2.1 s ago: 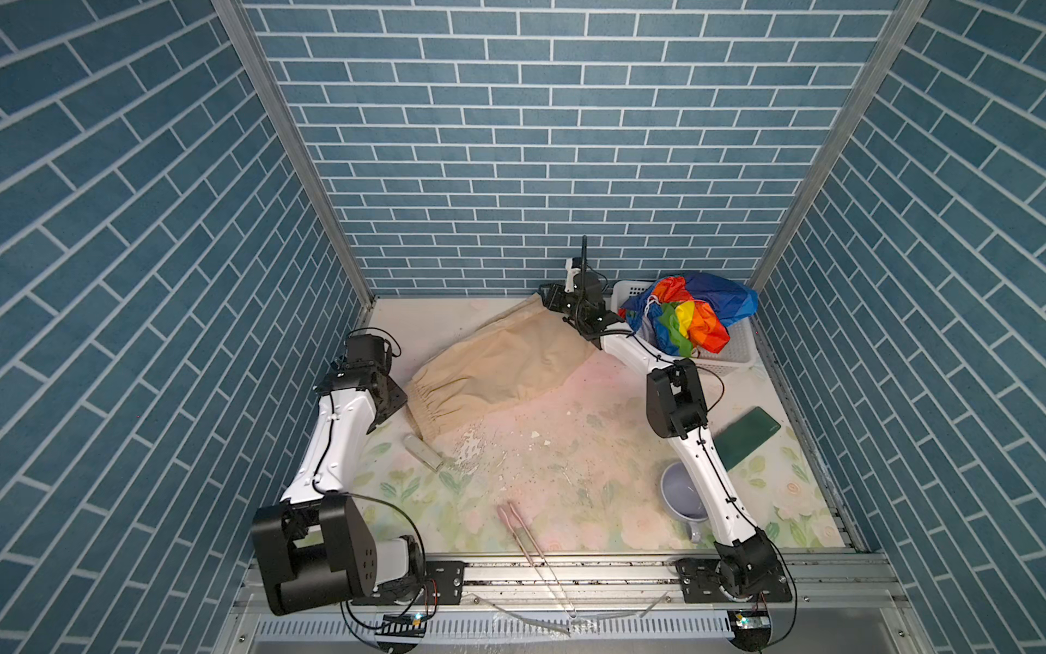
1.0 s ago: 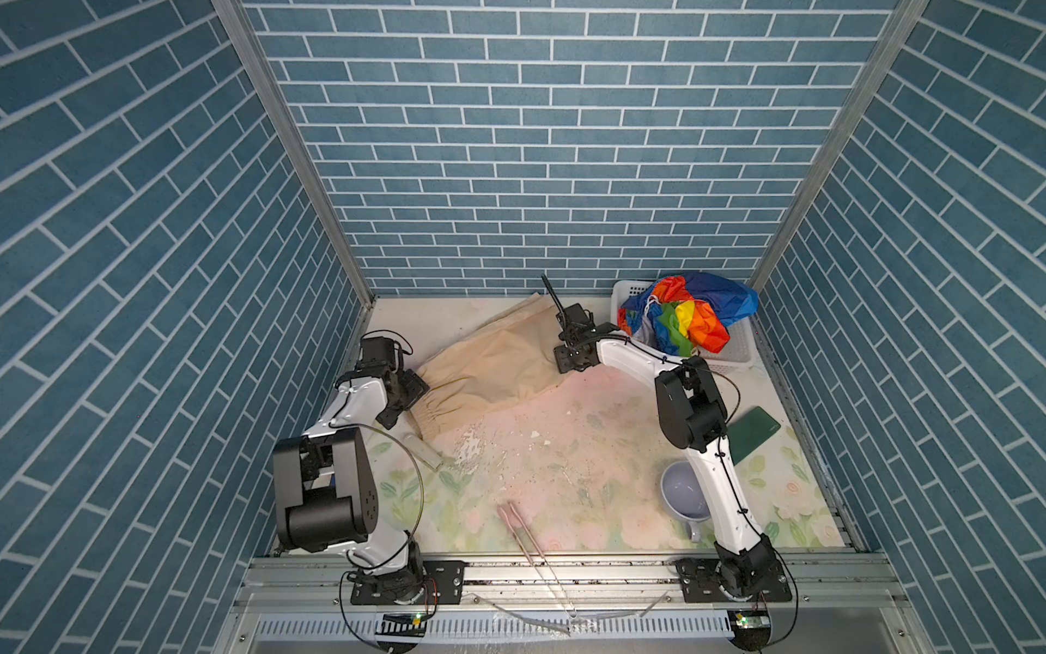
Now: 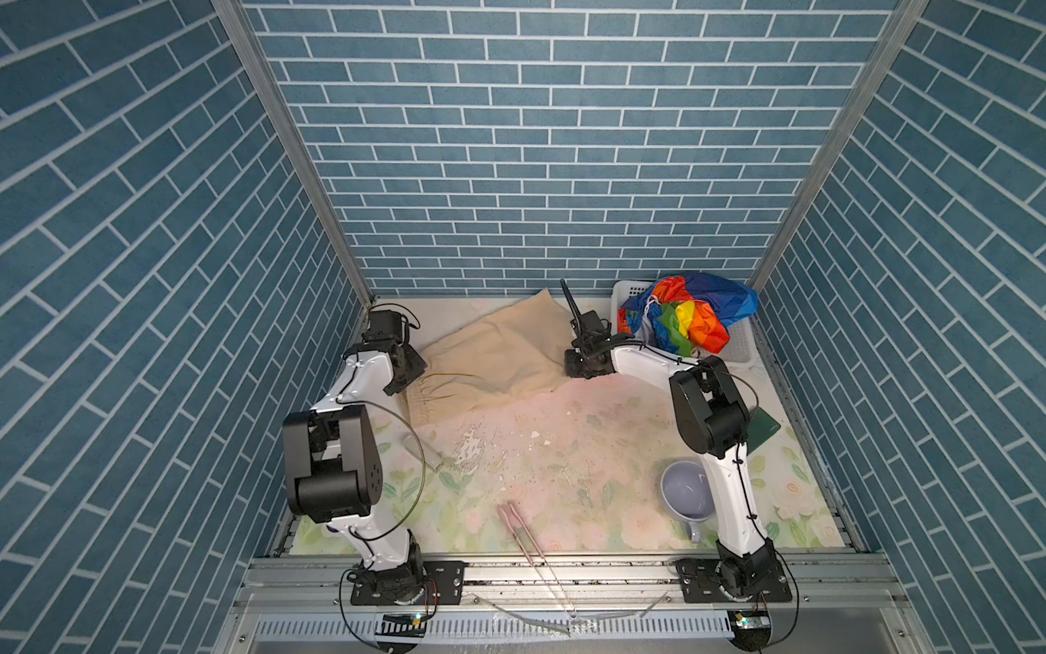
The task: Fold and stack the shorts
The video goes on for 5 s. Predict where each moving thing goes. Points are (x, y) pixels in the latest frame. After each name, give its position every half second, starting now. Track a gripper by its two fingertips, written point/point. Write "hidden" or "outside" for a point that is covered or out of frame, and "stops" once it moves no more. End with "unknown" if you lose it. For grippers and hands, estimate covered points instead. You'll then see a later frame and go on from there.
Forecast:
beige shorts: (495, 358) (494, 358) (496, 358) (499, 359) (499, 367) (483, 376) (482, 371) (498, 363) (514, 354) (525, 352) (526, 352)
robot's left gripper: (406, 377)/(416, 368) (390, 391)/(413, 375) (399, 377)/(411, 367) (433, 360)/(434, 359) (436, 409)/(437, 409) (407, 396)/(408, 396) (380, 416)/(392, 404) (381, 416)/(394, 404) (425, 377)/(439, 370) (376, 376)/(397, 359) (385, 416)/(403, 387)
robot's right gripper: (567, 369)/(575, 369) (553, 363)/(571, 361) (570, 372)/(588, 372) (560, 370)/(576, 370) (524, 349)/(541, 350) (508, 368)/(523, 368) (517, 376)/(533, 377) (554, 362)/(571, 366) (571, 374)/(589, 377) (495, 376)/(523, 354) (459, 423)/(466, 391)

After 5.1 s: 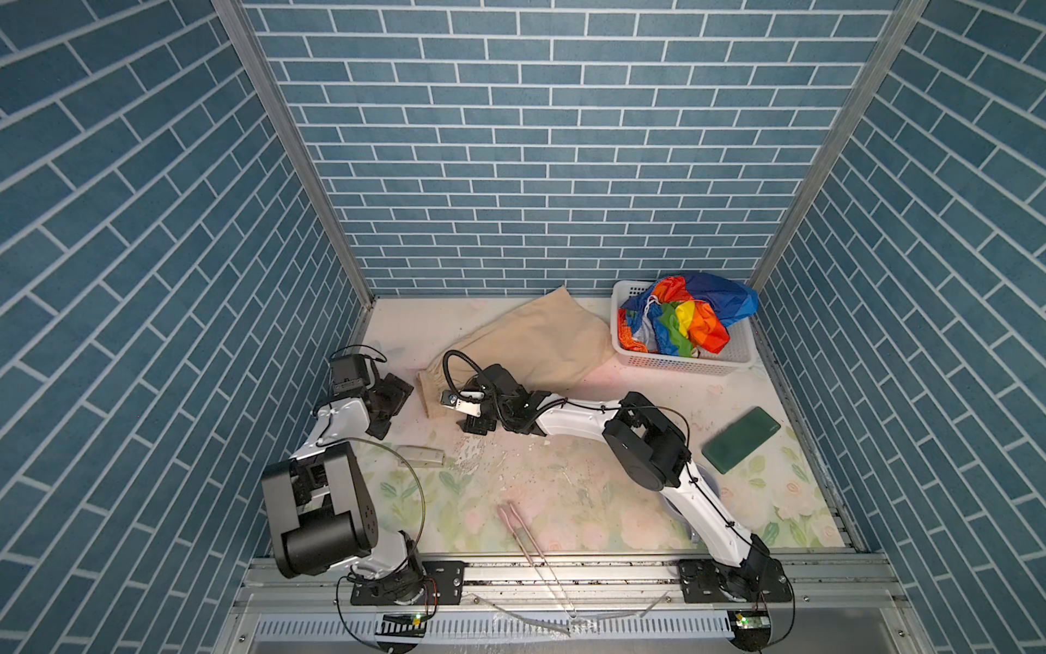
beige shorts: (526, 352) (526, 352) (526, 351) (528, 348) (528, 348) (529, 348) (531, 348) (518, 360) (503, 372) (492, 380) (493, 382)
robot's left gripper: (391, 416)/(408, 387) (415, 405)/(428, 377) (409, 419)/(423, 388) (421, 408)/(433, 376) (431, 403)/(441, 373) (437, 396)/(443, 378) (441, 375)/(442, 374) (420, 378)/(421, 377) (405, 383)/(407, 382) stops
robot's right gripper: (456, 424)/(462, 392) (449, 422)/(450, 402) (446, 411)/(447, 410) (449, 403)/(449, 402) (452, 403)/(453, 402) (456, 389)/(457, 388) (458, 406)/(466, 393) (498, 366)/(498, 365) (478, 436)/(479, 436) (484, 413)/(485, 413) (467, 434)/(468, 434)

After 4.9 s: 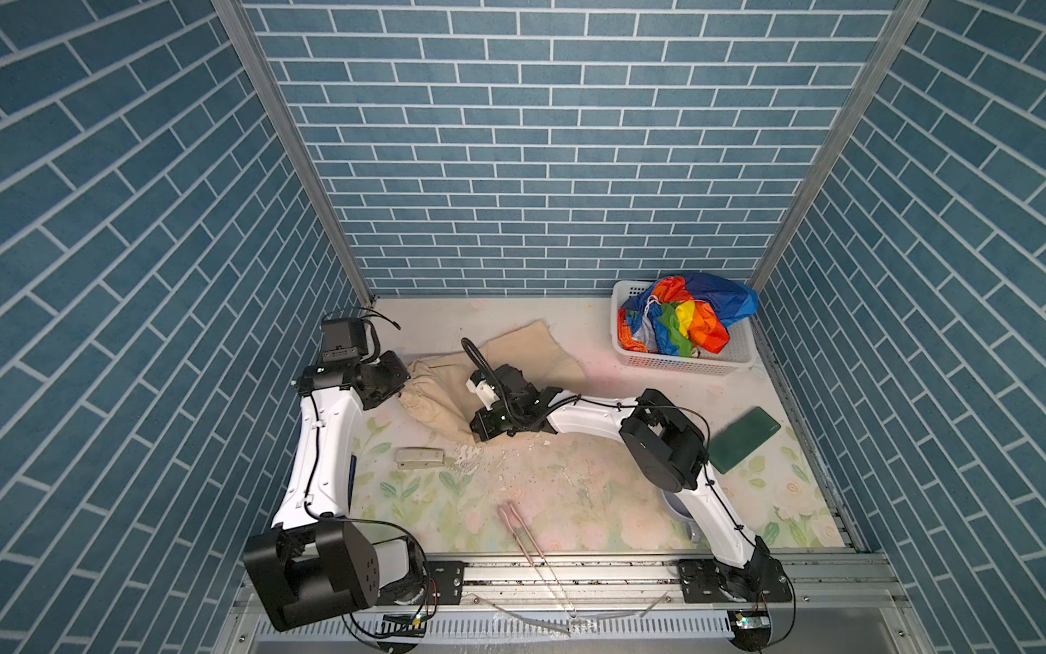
beige shorts: (492, 381) (499, 386) (502, 390) (504, 390) (510, 388) (514, 387) (517, 387) (518, 388) stops
robot's left gripper: (401, 379)/(402, 378) (425, 370)/(427, 369) (426, 364)/(428, 363) (423, 354)/(425, 353) (441, 344)/(443, 343) (456, 344)/(458, 344) (473, 339)/(475, 338) (507, 341)/(509, 341) (537, 351)/(539, 351) (541, 347)/(543, 347) (549, 362)/(551, 362)
robot's right gripper: (471, 426)/(471, 426) (458, 411)/(459, 411) (468, 416)/(468, 416) (545, 374)/(545, 374) (577, 413)/(578, 413) (575, 399)/(576, 399) (568, 394)/(569, 394) (576, 405)/(576, 405) (586, 395)/(586, 395) (573, 394)/(573, 395) (578, 403)/(578, 403)

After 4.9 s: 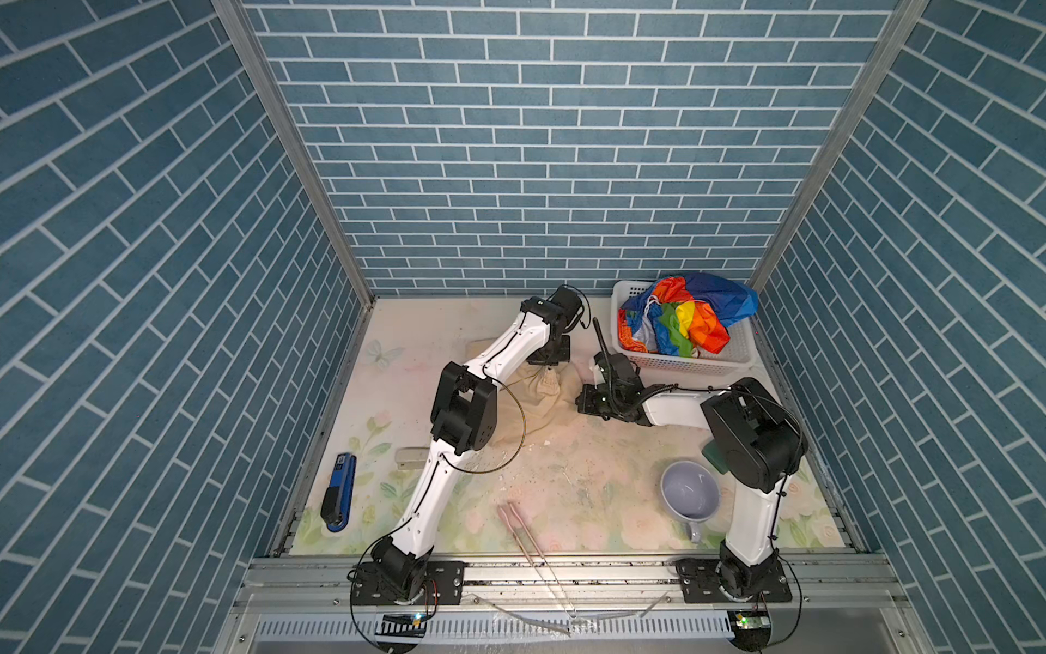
robot's left gripper: (549, 360)/(551, 360) (549, 361)/(555, 361) (558, 353)/(585, 350) (524, 338)/(538, 335) (488, 367)/(511, 360) (498, 365)/(519, 359) (478, 374)/(497, 367) (465, 340)/(487, 330) (478, 352)/(489, 346) (472, 355)/(483, 349) (459, 356)/(470, 349)
robot's right gripper: (577, 401)/(577, 401) (584, 409)/(584, 410) (594, 408)/(595, 408) (554, 369)/(554, 369) (552, 372)/(553, 372) (565, 379)/(565, 379) (567, 381)/(567, 381) (533, 392)/(533, 391) (515, 417)/(515, 417) (519, 436)/(519, 435) (522, 438)/(523, 437)

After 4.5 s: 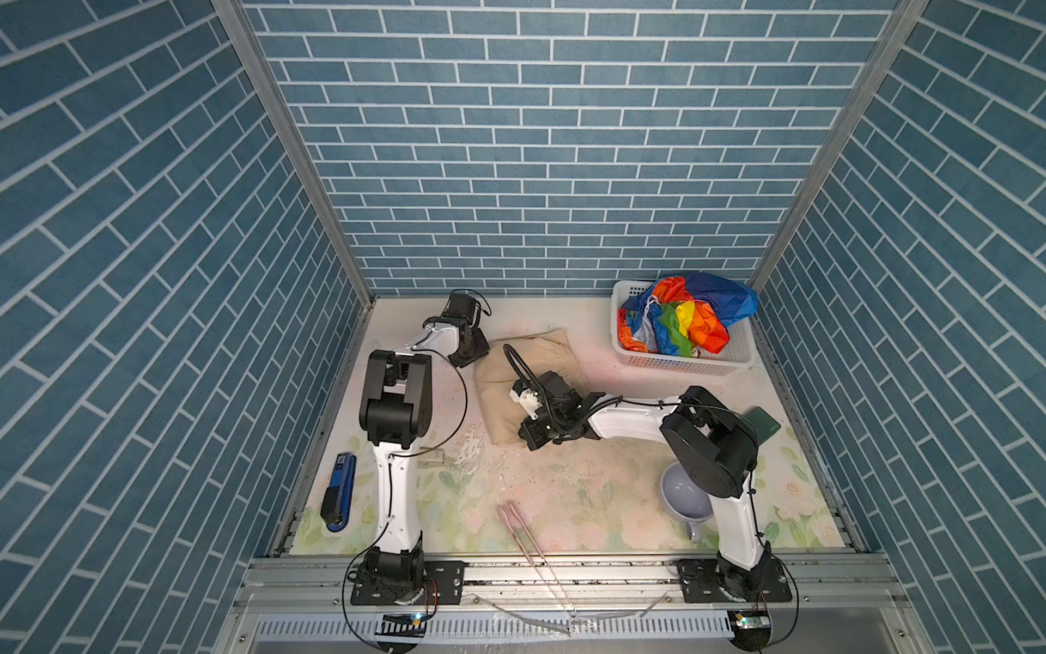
beige shorts: (533, 387) (534, 387) (534, 387) (536, 387) (536, 387) (536, 387) (536, 387) (538, 385) (508, 373) (458, 360) (422, 356)
robot's left gripper: (472, 355)/(483, 349) (459, 356)/(470, 349) (459, 363)/(482, 348) (481, 385)/(504, 371) (485, 397)/(506, 385) (471, 394)/(495, 380) (480, 398)/(493, 390) (490, 390)/(490, 390) (472, 361)/(472, 361) (415, 332)/(415, 332) (376, 344)/(376, 344)
robot's right gripper: (519, 436)/(519, 435) (522, 438)/(523, 437) (551, 414)/(551, 413) (612, 416)/(612, 416) (631, 417)/(632, 417) (630, 408)/(631, 408) (633, 409)/(634, 409) stops

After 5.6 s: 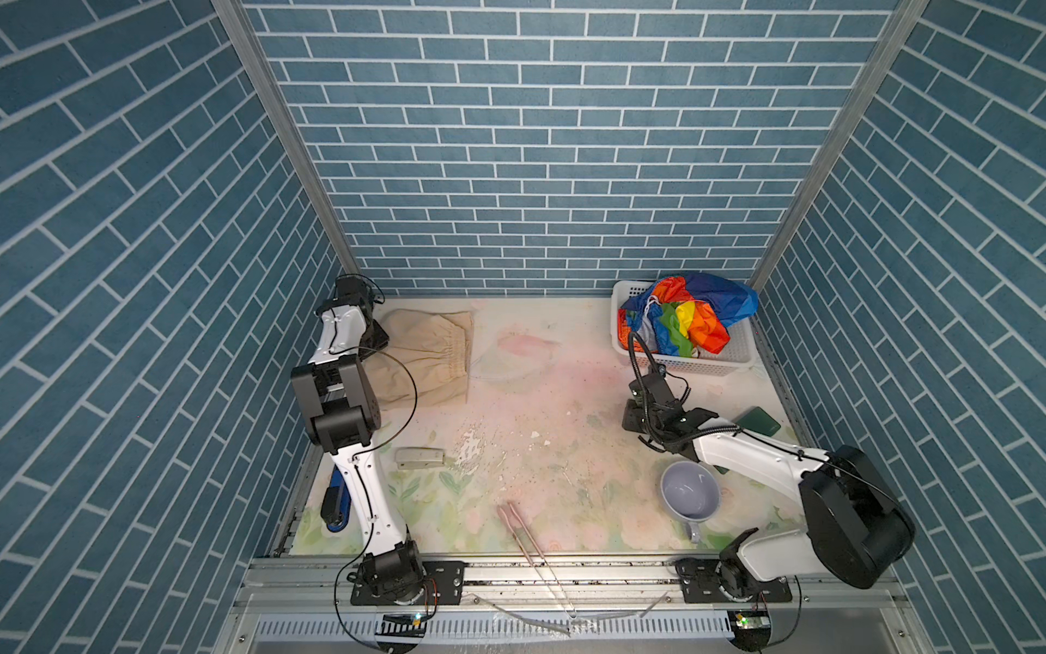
rainbow shorts: (685, 314) (685, 314) (685, 314) (685, 314) (688, 314) (698, 305) (665, 307) (587, 367) (580, 407) stops
robot's left gripper: (360, 356)/(375, 346) (413, 313)/(433, 301) (488, 395)/(511, 387) (461, 396)/(487, 387) (426, 414)/(451, 399) (427, 428)/(452, 413) (431, 430)/(455, 413) (433, 435)/(456, 413) (468, 435)/(496, 418) (524, 433)/(553, 425) (542, 431)/(542, 431)
robot's right gripper: (636, 410)/(636, 411) (674, 347)/(702, 349) (686, 337)/(726, 344) (670, 340)/(704, 349) (679, 342)/(680, 342) (689, 307)/(690, 307) (645, 268)/(646, 267) (565, 355)/(578, 349) (601, 401)/(627, 393) (639, 415)/(671, 414) (639, 417)/(671, 417)

